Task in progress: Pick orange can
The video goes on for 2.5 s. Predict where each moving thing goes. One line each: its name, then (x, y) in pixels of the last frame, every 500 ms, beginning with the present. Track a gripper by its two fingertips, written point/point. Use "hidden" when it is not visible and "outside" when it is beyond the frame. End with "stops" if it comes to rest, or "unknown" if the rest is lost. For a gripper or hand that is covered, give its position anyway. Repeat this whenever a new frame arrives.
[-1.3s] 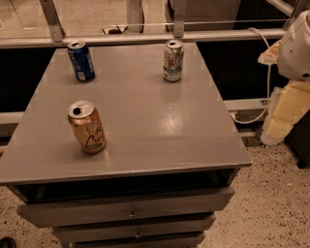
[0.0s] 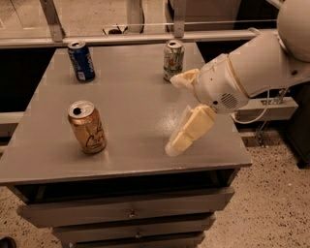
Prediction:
robot gripper: (172, 80)/(170, 152) (149, 85)/(142, 155) (125, 90)/(115, 158) (104, 95)/(91, 160) (90, 102)/(72, 161) (83, 109)/(70, 147)

